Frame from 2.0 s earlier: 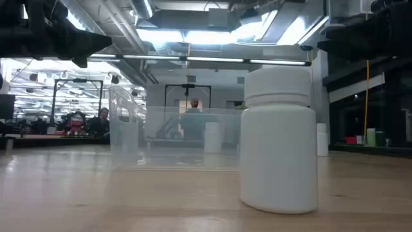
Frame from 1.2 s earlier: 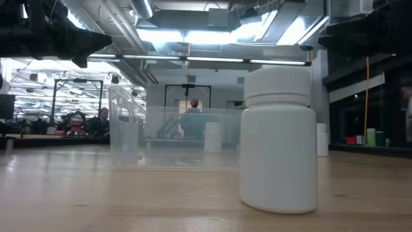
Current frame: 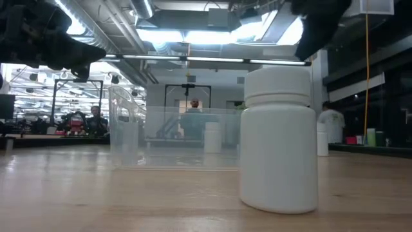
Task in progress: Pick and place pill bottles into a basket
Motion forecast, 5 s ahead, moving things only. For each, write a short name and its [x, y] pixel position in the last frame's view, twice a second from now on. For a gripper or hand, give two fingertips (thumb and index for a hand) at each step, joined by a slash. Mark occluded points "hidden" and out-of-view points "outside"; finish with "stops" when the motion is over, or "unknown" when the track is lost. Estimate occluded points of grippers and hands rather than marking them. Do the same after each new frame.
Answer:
white pill bottle: [320, 140] [320, 140] [320, 140] [320, 140] [320, 140] [320, 140] [320, 140] [320, 140] [313, 139] [310, 134] hidden
robot's left gripper: [104, 54]/[104, 54] [105, 56]/[104, 55] [105, 56]/[105, 56] [106, 66]/[106, 66] [109, 75]/[109, 75] stops
robot's right gripper: [294, 59]/[300, 62] [299, 80]/[308, 81] [301, 102]/[309, 100] [302, 112]/[308, 108] [315, 130]/[320, 125] [313, 134]/[318, 131] [313, 134]/[318, 132] [313, 134]/[318, 132] [309, 132]/[311, 132] [306, 131]/[307, 130] [296, 112]/[296, 112]

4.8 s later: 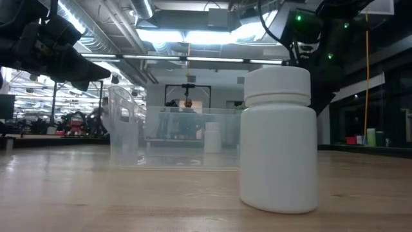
white pill bottle: hidden [283, 72] [254, 47] [233, 90] [231, 114] [229, 133] stops
robot's left gripper: [109, 75]/[109, 75] [109, 75]/[109, 75] [109, 75]/[109, 75] [108, 74]/[108, 74] [107, 74]/[107, 74] [107, 74]/[107, 74] [107, 74]/[107, 74] [107, 74]/[107, 74] [106, 79]/[106, 79] [111, 50]/[111, 50] outside
robot's right gripper: [304, 127]/[304, 126] [287, 67]/[286, 70] [259, 38]/[255, 43] [241, 82]/[235, 83] [229, 107]/[224, 107] [234, 127]/[229, 125] [229, 125]/[222, 123] [224, 112]/[216, 111] [244, 55]/[233, 58] outside/[260, 11] [266, 11]/[259, 23]

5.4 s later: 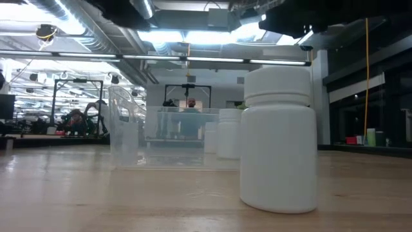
white pill bottle: [129, 138] [129, 138] [129, 138] [129, 138] [129, 138] [129, 138] [129, 138] [129, 138] [131, 137] [136, 123] [142, 95]
robot's left gripper: [150, 32]/[150, 29] [127, 78]/[129, 78] [130, 84]/[133, 83] [130, 106]/[134, 107] [127, 111]/[132, 110] [122, 112]/[131, 110] [122, 128]/[130, 127] [123, 135]/[129, 135] [128, 135]/[131, 135] [135, 136]/[136, 135] [146, 107]/[145, 105]

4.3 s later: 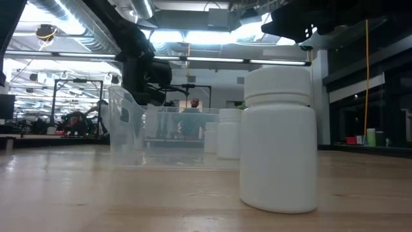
white pill bottle: [134, 135] [140, 106] [146, 78] [152, 57] [158, 68] [163, 79] [166, 93] [155, 116] [149, 128] [146, 131] [145, 131]
robot's left gripper: [132, 136]/[134, 135] [142, 124]/[141, 123] [148, 79]/[145, 74] [158, 58]/[149, 48] [172, 84]/[160, 77] [166, 96]/[153, 89] [164, 101]/[150, 92] [156, 123]/[143, 117] [150, 132]/[138, 127] [151, 132]/[137, 126] [156, 123]/[140, 114]

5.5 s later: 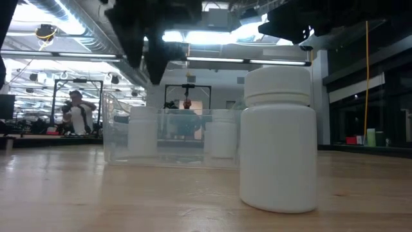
hand on the left: outside outside outside [42, 59]/[33, 40] [83, 48]/[74, 34] [112, 42]/[103, 30] [110, 44]/[100, 33] [108, 47]/[97, 35] [103, 48]/[92, 34] [98, 47]/[87, 33] [95, 50]/[85, 35]
hand on the right: outside [21, 81]/[25, 78] [64, 82]/[70, 80] [102, 79]/[108, 77] [127, 72]/[131, 67] [143, 69]/[147, 62] [152, 72]/[156, 65] [161, 74]/[166, 68] [157, 74]/[162, 67] [144, 73]/[149, 65] [141, 72]/[146, 64]
robot's left gripper: [153, 84]/[135, 69] outside outside outside outside [136, 19]/[135, 12] [138, 19]/[136, 9] [138, 20]/[136, 13] stops
robot's right gripper: [266, 19]/[257, 31] [266, 20]/[257, 32] [267, 16]/[257, 28] [267, 16]/[257, 29] [267, 18]/[257, 29] [264, 10]/[254, 21] [255, 17]/[248, 27] [246, 28]/[242, 33] [242, 40]/[241, 41] [239, 46]/[240, 44] [239, 44]/[238, 43]

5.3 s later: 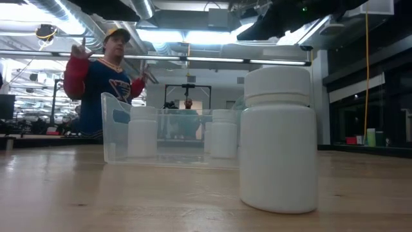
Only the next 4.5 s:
hand on the left: [94, 52]/[84, 37] [105, 57]/[97, 51] [118, 59]/[116, 49] [114, 53]/[110, 47] [104, 55]/[101, 48] [100, 59]/[95, 53] [103, 60]/[99, 56] [104, 63]/[101, 59] stops
hand on the right: [140, 72]/[145, 63] [139, 76]/[145, 72] [135, 80]/[141, 78] [127, 76]/[131, 74] [135, 74]/[139, 71] [136, 75]/[141, 73] stops
robot's left gripper: [140, 20]/[135, 16] [139, 22]/[133, 20] [137, 29]/[136, 18] [136, 29]/[139, 23] [130, 21]/[139, 22] [129, 22]/[139, 23] [130, 22]/[140, 22] stops
robot's right gripper: [238, 37]/[236, 40] [238, 35]/[235, 38] [238, 7]/[233, 22] [238, 19]/[241, 35] [214, 66]/[224, 79] [213, 96]/[224, 105] [208, 112]/[219, 119] [205, 127]/[216, 132] [205, 127]/[216, 132] [207, 132]/[217, 136]

